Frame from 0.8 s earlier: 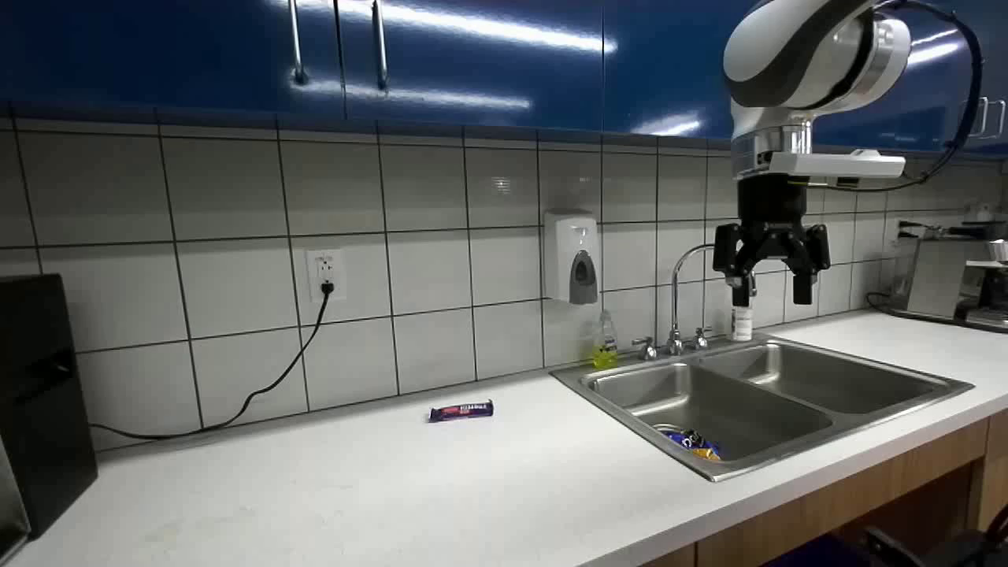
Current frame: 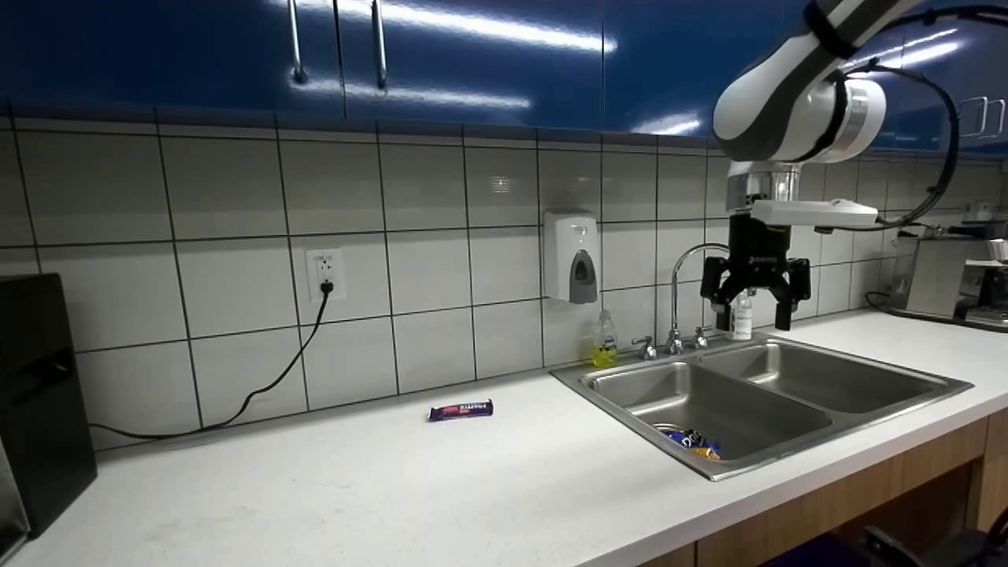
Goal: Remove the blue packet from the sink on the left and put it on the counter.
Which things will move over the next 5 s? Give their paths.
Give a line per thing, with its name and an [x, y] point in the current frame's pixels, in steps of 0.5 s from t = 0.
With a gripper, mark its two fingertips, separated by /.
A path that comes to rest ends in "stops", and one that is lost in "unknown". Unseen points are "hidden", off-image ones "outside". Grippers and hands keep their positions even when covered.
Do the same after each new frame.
blue chip packet: [693, 449] [693, 449] [693, 449] [693, 449] [693, 449] [693, 449] [693, 449] [694, 450] [694, 448] [689, 445] [676, 421]
gripper: [779, 330]/[727, 331] [767, 370]/[716, 369] [742, 388]/[695, 386] [729, 411]/[686, 411] [729, 429]/[687, 431] [728, 440]/[686, 442] [725, 445]/[684, 447] [710, 448]/[690, 449] [696, 445]/[695, 445] [693, 442]/[692, 442] [676, 414]/[676, 414]

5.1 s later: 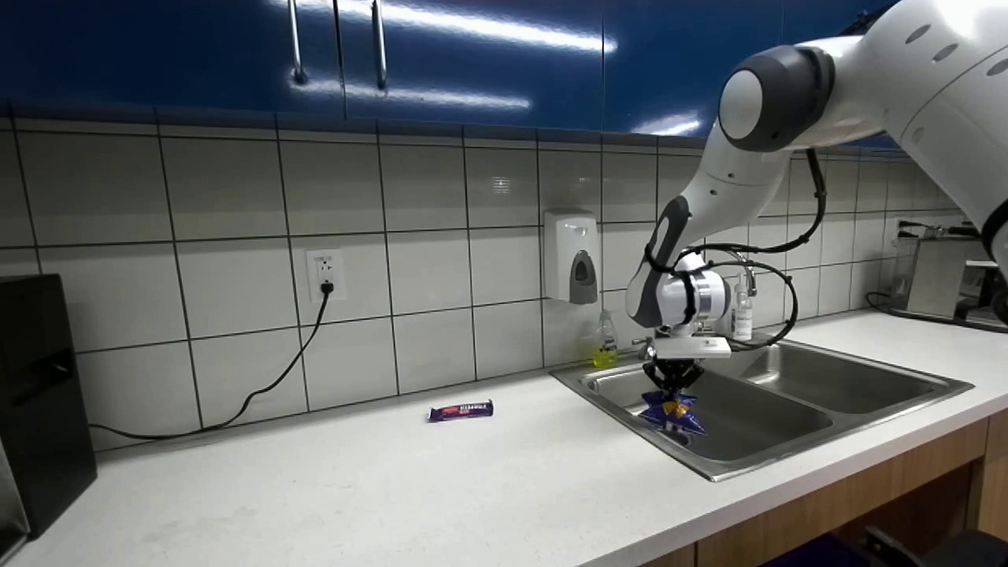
blue chip packet: [673, 413] [667, 376] [663, 373] [645, 418] [639, 456] [638, 465] stops
gripper: [672, 403]/[672, 403] [665, 365]/[664, 365] [657, 360]/[656, 361] [635, 403]/[634, 403] [627, 441]/[627, 441] [629, 450]/[625, 453] [635, 425]/[606, 440] [641, 389]/[599, 407] [669, 377]/[619, 388] [708, 366]/[654, 377] [711, 367]/[656, 378]

